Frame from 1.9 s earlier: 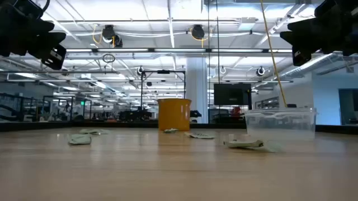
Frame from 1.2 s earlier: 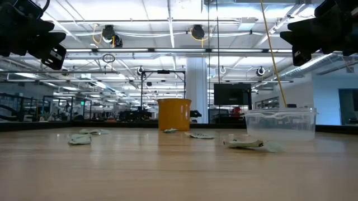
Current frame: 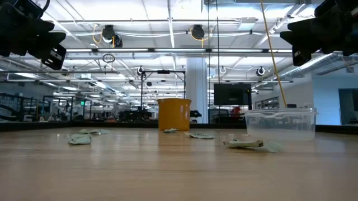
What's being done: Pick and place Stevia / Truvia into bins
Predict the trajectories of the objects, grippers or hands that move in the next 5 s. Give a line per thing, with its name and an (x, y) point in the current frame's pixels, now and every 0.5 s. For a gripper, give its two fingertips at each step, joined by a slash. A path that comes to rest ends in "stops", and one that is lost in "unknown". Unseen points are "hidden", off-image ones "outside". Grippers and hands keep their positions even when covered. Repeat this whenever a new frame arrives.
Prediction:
pale green sweetener packet: (94, 132) (94, 132) (94, 132) (94, 132) (94, 132) (94, 132) (96, 132) (99, 132) (101, 132) (102, 132) (106, 132)
robot's left gripper: (63, 37)/(51, 28) (62, 36)/(50, 27) (61, 32)/(48, 22) (76, 36)/(69, 28) (85, 61)/(82, 56) (94, 81)/(94, 78) (80, 129)/(82, 131) (89, 131)/(90, 132) (92, 132)/(92, 132) (93, 129)/(94, 132) (101, 131)/(100, 135)

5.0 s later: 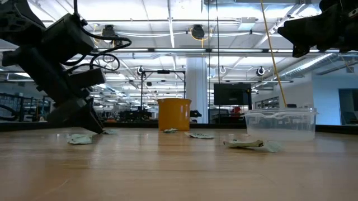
pale green sweetener packet: (106, 132) (138, 112) (198, 82) (245, 80) (255, 73) (244, 64) (239, 61) (239, 61) (244, 68) (260, 85) (270, 109)
robot's left gripper: (101, 131)/(100, 135) (120, 131)/(120, 131) (186, 72)/(186, 72) (250, 73)/(250, 73) (245, 80)/(245, 80) (231, 59)/(231, 59) (228, 64)/(228, 64) (228, 64)/(228, 64) (226, 66)/(228, 63) (222, 68)/(225, 65) (170, 24)/(170, 19)
robot's right gripper: (285, 30)/(280, 35) (284, 34)/(279, 39) (280, 47)/(272, 52) (281, 80)/(270, 77) (274, 76)/(263, 70) (259, 64)/(247, 58) (244, 66)/(235, 57) (238, 62)/(236, 60) (239, 64)/(238, 64) (271, 102)/(271, 102) (274, 112)/(274, 112)

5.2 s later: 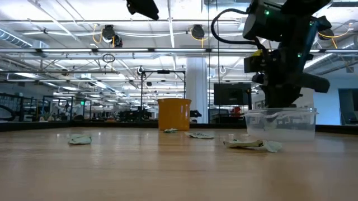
pale green sweetener packet: (271, 122) (272, 131) (273, 133) stops
pale green sweetener packet: (171, 131) (171, 131) (171, 131) (176, 123) (185, 111) (195, 67) (194, 53) (198, 67) (205, 84) (235, 102) (270, 120)
robot's left gripper: (158, 20)/(157, 15) (146, 57)/(145, 54) (163, 91)/(165, 89) (171, 128)/(174, 132) (174, 129)/(174, 130) (193, 51)/(193, 51) (193, 42)/(192, 41) (192, 49)/(192, 49) (194, 57)/(193, 54) (184, 77)/(185, 74) (180, 82)/(179, 79)
robot's right gripper: (270, 117)/(270, 117) (269, 115)/(264, 113) (248, 78)/(243, 78) (234, 76)/(230, 75) (234, 76)/(230, 74) (220, 56)/(209, 53) (206, 59)/(196, 53) (200, 56)/(198, 55) (204, 75)/(204, 75) (254, 87)/(254, 87) (276, 107)/(274, 106)

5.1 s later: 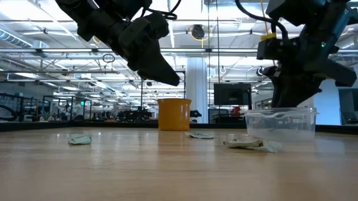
pale green sweetener packet: (277, 124) (277, 129) (277, 132) stops
robot's left gripper: (178, 84)/(178, 80) (154, 76)/(151, 70) (155, 65)/(154, 61) (156, 65)/(156, 61) (156, 65)/(156, 61) (156, 65)/(156, 61) (155, 66)/(155, 62) (121, 85)/(119, 81) (83, 109)/(78, 107) (83, 128)/(79, 126) (80, 133)/(75, 127)
robot's right gripper: (278, 112)/(275, 111) (284, 68)/(276, 70) outside outside outside (261, 82)/(261, 83) (265, 120)/(263, 120) (261, 101)/(256, 101) (229, 62)/(225, 64) (226, 69)/(222, 70) (226, 69)/(221, 70)

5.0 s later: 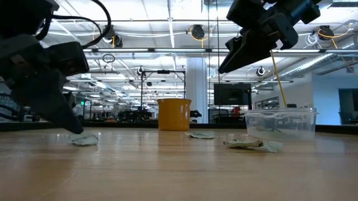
pale green sweetener packet: (84, 140) (85, 140) (101, 115) (145, 78) (172, 61) (178, 57) (180, 52) (183, 62) (230, 90) (254, 109) (268, 126)
robot's left gripper: (80, 133)/(75, 127) (81, 142)/(76, 139) (89, 143)/(89, 142) (159, 69)/(159, 69) (170, 57)/(170, 57) (180, 46)/(180, 46) (181, 50)/(181, 50) (182, 50)/(182, 50) (177, 57)/(177, 57) (178, 56)/(179, 54) (175, 61)/(176, 59)
robot's right gripper: (226, 69)/(221, 70) (226, 69)/(221, 70) (226, 69)/(221, 70) (199, 58)/(196, 63) (188, 51)/(188, 63) (180, 50)/(180, 66) (179, 49)/(178, 58) (183, 65)/(183, 66) (225, 97)/(225, 97) (270, 110)/(270, 110) (271, 124)/(271, 124)

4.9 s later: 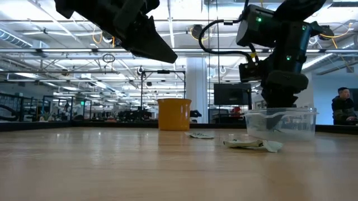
green sweetener packet with dark lettering: (200, 136) (200, 136) (200, 136) (200, 135) (200, 135) (205, 117) (266, 92) (278, 119) (274, 131) stops
robot's left gripper: (175, 61)/(176, 58) (173, 66)/(175, 64) (170, 68)/(171, 65) (170, 65)/(171, 61) (170, 66)/(170, 62) (166, 70)/(167, 67) (166, 71)/(166, 68) (167, 69)/(168, 65) (166, 71)/(166, 67) (147, 74)/(142, 67) (147, 75)/(143, 68)
robot's right gripper: (271, 125)/(271, 125) (257, 89)/(256, 91) (214, 89)/(213, 91) (201, 118)/(200, 119) (204, 134)/(203, 134) (206, 114)/(206, 114) (269, 87)/(269, 87) (283, 113)/(281, 114) (249, 56)/(244, 61) (241, 95)/(232, 100) (248, 144)/(238, 142)

